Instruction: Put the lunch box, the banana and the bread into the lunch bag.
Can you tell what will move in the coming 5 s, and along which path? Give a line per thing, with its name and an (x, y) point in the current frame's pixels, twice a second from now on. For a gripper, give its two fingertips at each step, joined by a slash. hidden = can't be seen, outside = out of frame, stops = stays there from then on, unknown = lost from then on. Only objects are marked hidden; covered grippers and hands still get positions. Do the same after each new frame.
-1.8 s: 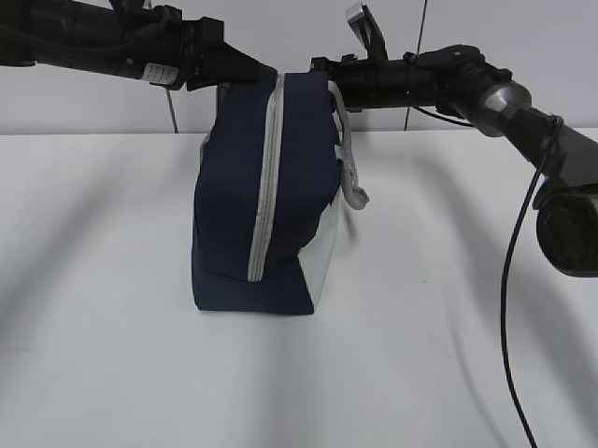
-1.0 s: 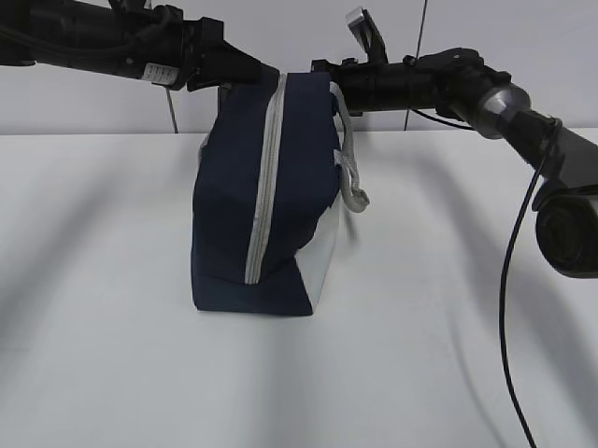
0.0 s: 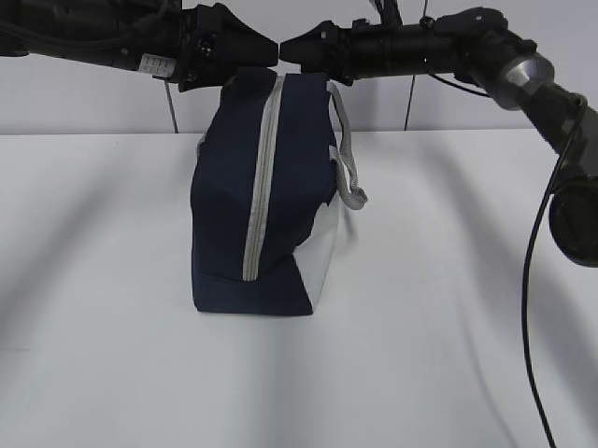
navy and white lunch bag: (265, 191) (261, 189) (253, 189) stops
robot's left gripper: (254, 73)/(276, 56) (238, 55)/(264, 37) (159, 36)/(194, 20) (80, 67)/(121, 56) outside/(8, 172) outside outside stops
robot's right gripper: (281, 55)/(299, 64) outside/(306, 18) outside outside/(413, 13) (458, 41)/(502, 43) (524, 160)/(576, 145) (496, 189)/(548, 166) (452, 230)/(497, 200) (437, 256)/(479, 225) (425, 263)/(470, 229) (476, 293)/(523, 233)

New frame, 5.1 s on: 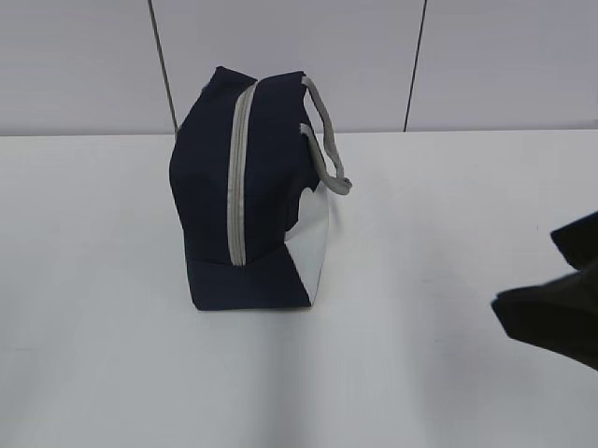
robot's right gripper: (507, 310)/(552, 244) outside outside outside (477, 43)/outside outside stops

